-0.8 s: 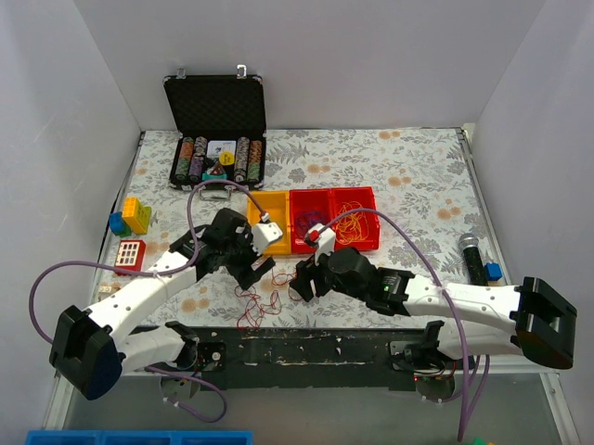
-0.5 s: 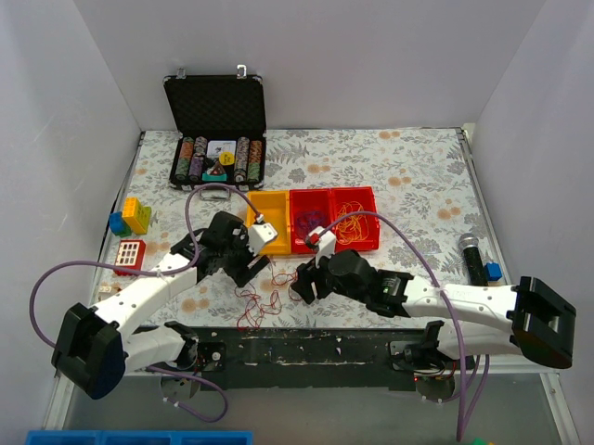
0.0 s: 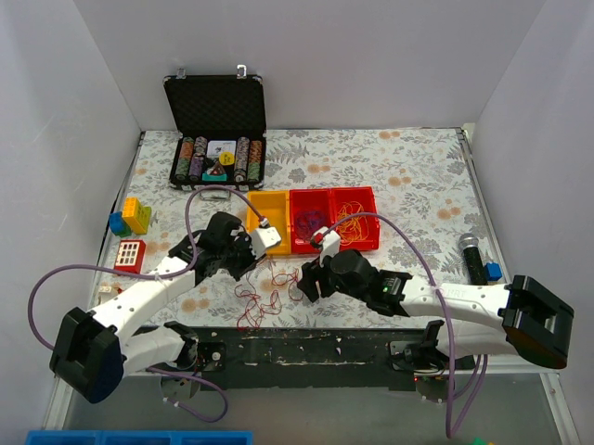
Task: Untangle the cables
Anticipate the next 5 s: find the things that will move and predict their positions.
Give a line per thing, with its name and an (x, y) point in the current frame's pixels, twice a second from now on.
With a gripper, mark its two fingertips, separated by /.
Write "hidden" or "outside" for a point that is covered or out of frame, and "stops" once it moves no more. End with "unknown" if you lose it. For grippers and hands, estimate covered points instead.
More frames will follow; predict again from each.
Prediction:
long thin red cable: (257, 304) (257, 304) (257, 296) (261, 248) (258, 236) (255, 225) (254, 221) (229, 145) (230, 123) (271, 197) (276, 208)
short thin red cable: (285, 281) (285, 281) (283, 273) (265, 278) (254, 270) (242, 261) (243, 269) (279, 296) (310, 307) (307, 286) (310, 278)
robot's left gripper: (253, 264)/(255, 267) (248, 262)/(257, 279) (255, 266)/(256, 267) (255, 217)/(256, 218) (247, 203)/(248, 204) (242, 191)/(243, 193) (242, 188)/(243, 189) (215, 113)/(216, 114) (218, 83)/(220, 84) (262, 162)/(263, 163) (270, 176)/(271, 177)
robot's right gripper: (297, 284)/(313, 271) (295, 283)/(311, 271) (296, 283)/(310, 271) (288, 277)/(304, 262) (265, 273)/(281, 255) (237, 287)/(251, 268) (239, 264)/(239, 264) (284, 291)/(284, 291) (309, 296)/(309, 296) (302, 271)/(302, 271) (300, 254)/(300, 254)

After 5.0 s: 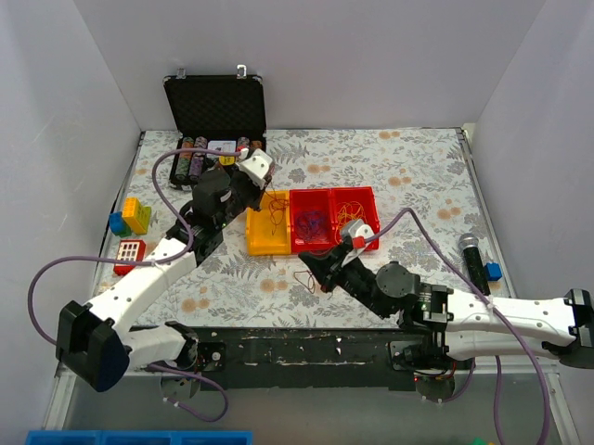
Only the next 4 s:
long thin red cable: (276, 209) (273, 220) (272, 221) (271, 221) (270, 222) (269, 225) (268, 228) stops
short thin red cable: (310, 278) (310, 252) (299, 230) (287, 208) (277, 203) (272, 212) (269, 221) stops
robot's left gripper: (270, 176)/(271, 177) (269, 193)/(271, 194) (262, 184)/(279, 194) (208, 138)/(242, 150) (173, 159)/(207, 163) (171, 169)/(206, 173) stops
robot's right gripper: (300, 252)/(300, 252) (296, 230)/(296, 230) (285, 228)/(285, 228) (281, 200)/(281, 200) (249, 185)/(249, 185) (252, 187)/(252, 187) (262, 209)/(262, 209) (257, 217)/(269, 213) (257, 212)/(282, 205)

